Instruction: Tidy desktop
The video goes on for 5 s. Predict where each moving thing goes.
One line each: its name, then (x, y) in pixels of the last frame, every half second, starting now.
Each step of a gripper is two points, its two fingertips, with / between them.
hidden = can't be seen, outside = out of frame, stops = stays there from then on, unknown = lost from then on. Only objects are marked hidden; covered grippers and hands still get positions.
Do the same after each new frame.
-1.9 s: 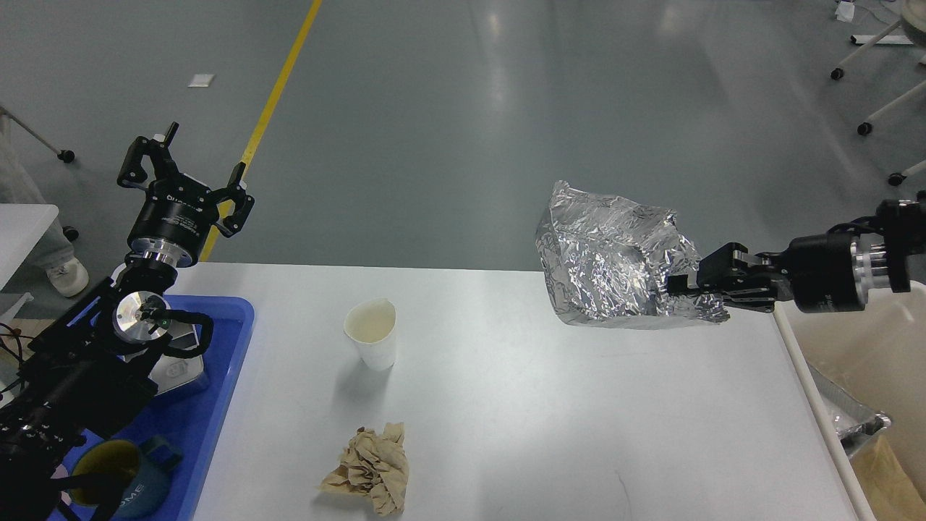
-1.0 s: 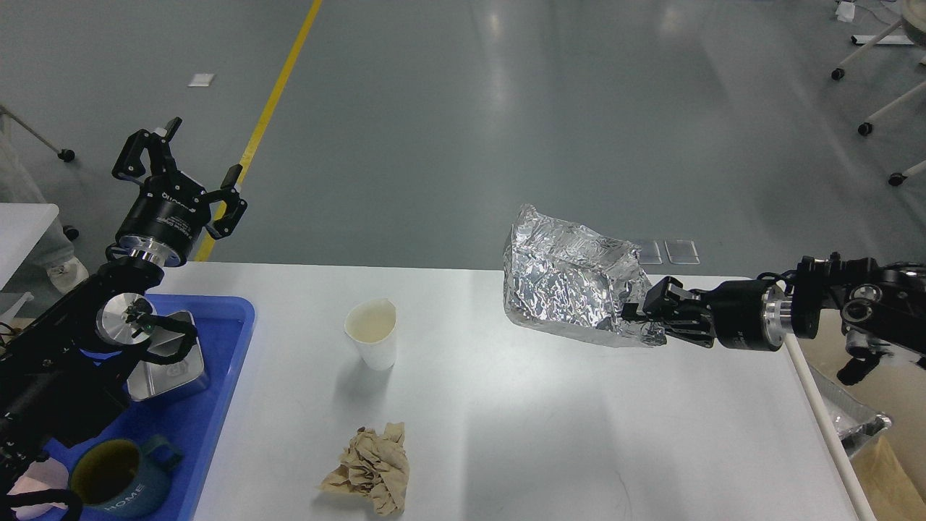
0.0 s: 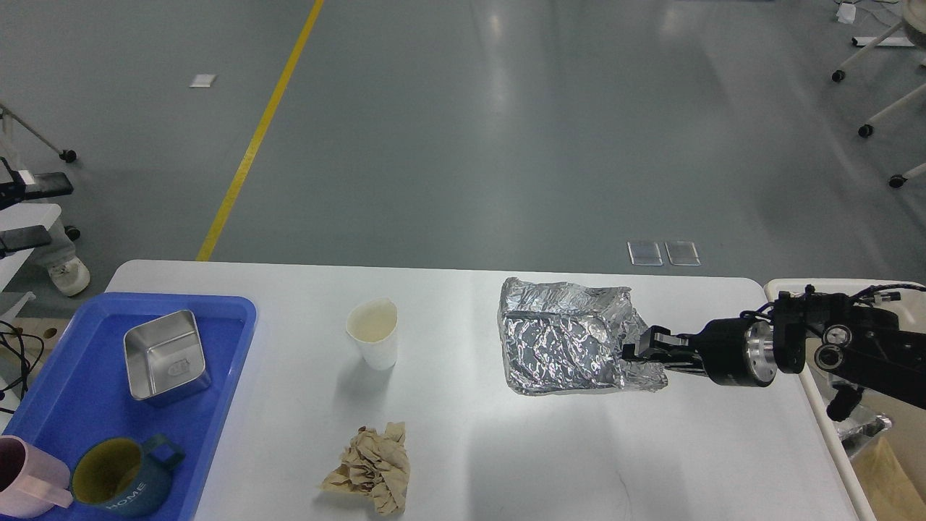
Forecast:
aluminium foil tray: (574, 339) (597, 342) (598, 337) (598, 337) (598, 336) (596, 336) (591, 339) (583, 347) stops
white paper cup: (372, 334) (372, 334) (372, 334) (372, 334) (372, 334) (372, 334) (372, 334) (372, 334) (373, 334) (370, 331) (364, 315)
robot's left gripper: (86, 185)/(66, 232) outside (38, 233)/outside (88, 183)/(46, 202) (130, 213)/(86, 231) (191, 266)/(147, 273) (268, 271)/(228, 279) (357, 295)/(317, 290) (361, 319)/(332, 309) (352, 331)/(352, 331) (361, 319)/(361, 319)
robot's right gripper: (615, 348)/(615, 348) (644, 344)/(644, 344) (644, 338)/(644, 338) (643, 338)/(643, 338) (644, 336)/(644, 336) (641, 340)/(641, 340) (637, 348)/(637, 348) stops

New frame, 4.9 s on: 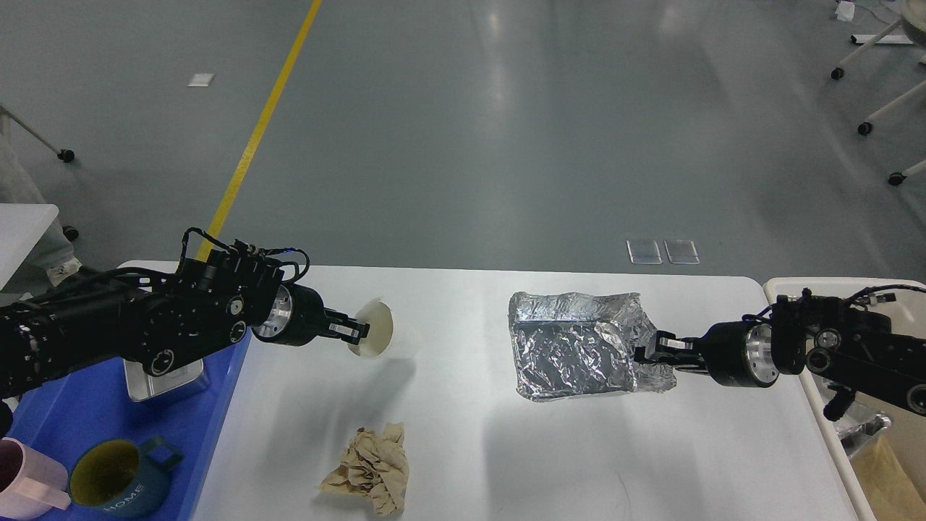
aluminium foil tray: (584, 344) (582, 344) (576, 347) (566, 346) (557, 345) (550, 347) (550, 350) (553, 354) (557, 358) stops
white paper cup: (379, 330) (322, 273) (269, 146) (381, 197) (496, 251) (579, 310) (591, 348) (595, 356) stops
robot's left gripper: (365, 326)/(365, 326) (307, 269)/(305, 268) (241, 138)/(239, 137) (333, 129)/(331, 128) (511, 244)/(508, 243) (564, 293)/(557, 290) (569, 314)/(557, 308) (570, 294)/(542, 280) (396, 209)/(369, 206) (249, 256)/(223, 250) (128, 252)/(98, 250)
robot's right gripper: (631, 352)/(631, 352) (628, 351)/(628, 351) (622, 352)/(622, 352) (618, 355)/(618, 355) (606, 343)/(606, 343) (596, 340)/(596, 340) (599, 341)/(599, 341) (604, 346)/(604, 346) stops

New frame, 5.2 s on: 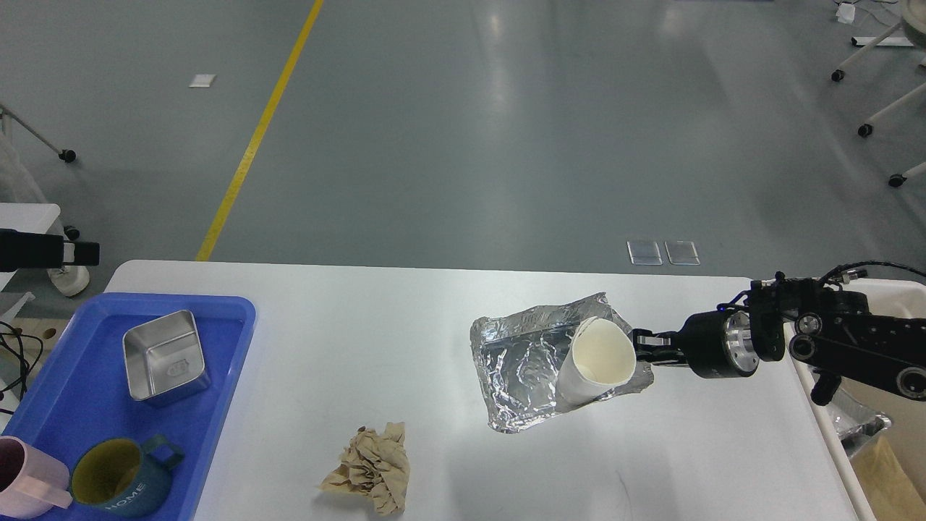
crumpled brown paper: (369, 469) (369, 469) (369, 469) (369, 469) (373, 470) (392, 475) (379, 479) (321, 375) (303, 231) (411, 274) (488, 333)
robot's left gripper: (103, 248)/(72, 247) (205, 333)/(173, 326) (282, 362)/(237, 349) (368, 425)/(328, 407) (370, 441)/(328, 426) (417, 475)/(385, 460) (396, 474)/(396, 474) (341, 362)/(341, 362) (332, 220)/(331, 219) (463, 287)/(463, 286) (512, 327)/(511, 326)

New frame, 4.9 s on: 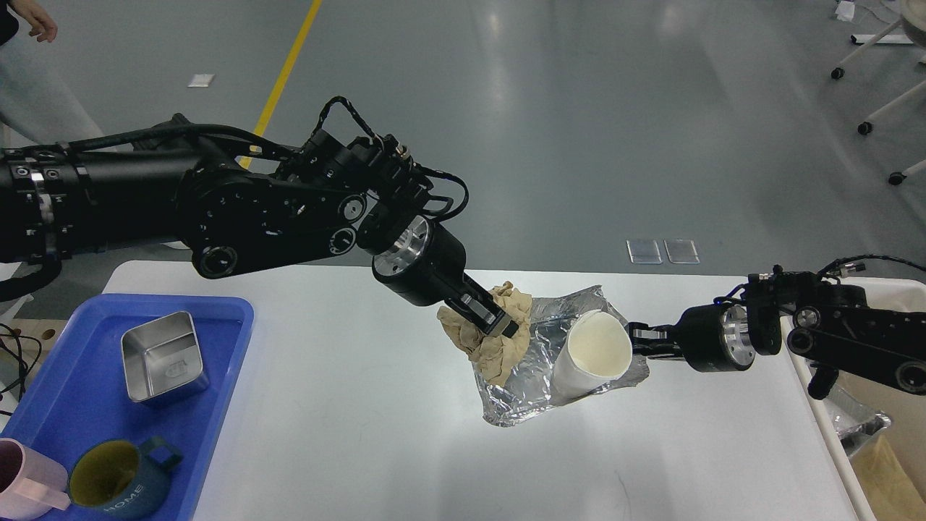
aluminium foil tray: (556, 356) (555, 349) (552, 352) (557, 342) (603, 277) (724, 226) (850, 293) (899, 360) (870, 419) (853, 414) (851, 417)
white paper cup: (592, 355) (592, 346) (600, 350) (612, 342) (657, 291) (778, 256) (884, 318) hidden (865, 456) hidden hidden
crumpled brown paper: (488, 331) (491, 343) (514, 354) (534, 346) (585, 277) (723, 221) (851, 288) (905, 356) (851, 403) (831, 407) (832, 407)
robot's left gripper: (512, 325)/(511, 324) (518, 336)/(515, 334) (570, 337)/(533, 307) (595, 310)/(555, 280) (561, 143)/(519, 158) (485, 91)/(458, 126) (434, 80)/(417, 122) (397, 67)/(387, 112) (380, 57)/(371, 103) (324, 39)/(333, 94) (262, 35)/(281, 93)
robot's right gripper: (601, 346)/(601, 346) (603, 336)/(603, 336) (602, 337)/(602, 337) (605, 337)/(605, 337) (644, 286)/(644, 286) (774, 277)/(774, 277) (904, 376)/(904, 376) outside outside outside (839, 235)/(791, 275)

